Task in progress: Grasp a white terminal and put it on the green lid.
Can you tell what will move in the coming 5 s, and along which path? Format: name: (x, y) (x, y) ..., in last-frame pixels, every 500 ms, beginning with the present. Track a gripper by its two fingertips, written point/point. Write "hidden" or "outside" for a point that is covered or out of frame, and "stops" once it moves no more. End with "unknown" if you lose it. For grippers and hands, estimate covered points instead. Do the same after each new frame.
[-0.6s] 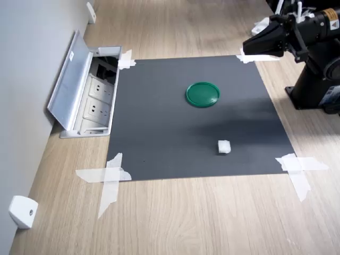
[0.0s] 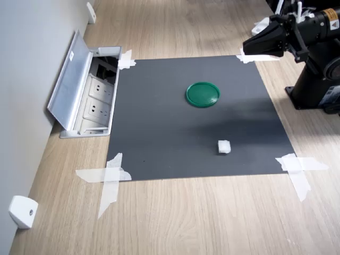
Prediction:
black robot gripper: (243, 47)/(244, 51) (237, 47)/(240, 52) (236, 52)/(241, 58) (255, 74)/(261, 77) (255, 91)/(267, 93) (237, 114)/(270, 115) (227, 128)/(264, 129) (217, 136)/(250, 135) (212, 144)/(242, 144) (209, 149)/(237, 151) (209, 146)/(234, 148)

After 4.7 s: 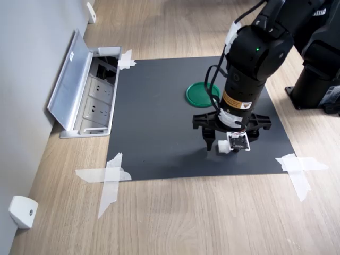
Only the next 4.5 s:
white terminal block: (224, 147) (223, 139) (221, 132) (209, 108) (208, 97) (207, 90) stops
black robot gripper: (208, 151)/(235, 152) (210, 143)/(232, 145) (211, 135)/(230, 137) (201, 109)/(216, 113) (201, 98)/(214, 101) (201, 91)/(212, 94) (195, 90)/(214, 95) (198, 55)/(219, 72) (238, 4)/(245, 15) (259, 1)/(260, 4)

